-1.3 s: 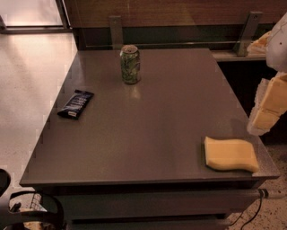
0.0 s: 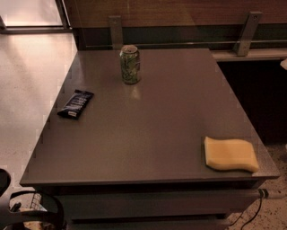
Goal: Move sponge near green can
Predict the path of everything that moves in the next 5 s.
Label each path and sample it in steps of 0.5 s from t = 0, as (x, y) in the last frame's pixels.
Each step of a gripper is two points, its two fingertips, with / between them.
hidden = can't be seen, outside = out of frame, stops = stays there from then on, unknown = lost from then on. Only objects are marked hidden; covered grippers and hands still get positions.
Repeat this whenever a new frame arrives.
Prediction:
yellow sponge: (230, 155) (230, 155) (230, 155) (230, 155) (230, 155) (230, 155) (230, 155) (230, 155) (230, 154) (228, 155) (230, 147)
robot gripper: (282, 64)/(285, 148) (273, 82)/(280, 168) (262, 95)/(269, 181) (261, 97)/(267, 182) (264, 104)/(269, 186) (265, 113)/(267, 191) (254, 125)/(256, 196) (246, 130)/(247, 190) (237, 140)/(236, 172) (236, 141)/(235, 170) (237, 135)/(236, 162)

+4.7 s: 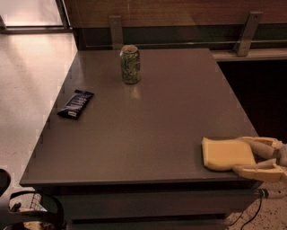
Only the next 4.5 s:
yellow sponge: (228, 155) (231, 144) (234, 133) (234, 101) (224, 76) (199, 73) (185, 71) (176, 70) (168, 68) (167, 67)
robot gripper: (235, 141)/(234, 169) (238, 132)/(237, 158) (241, 122)/(239, 146) (241, 92)/(238, 111) (233, 67)/(227, 84) (208, 65)/(200, 81) (195, 64)/(185, 78) (186, 62)/(177, 77) (178, 61)/(168, 75) (177, 60)/(167, 74)

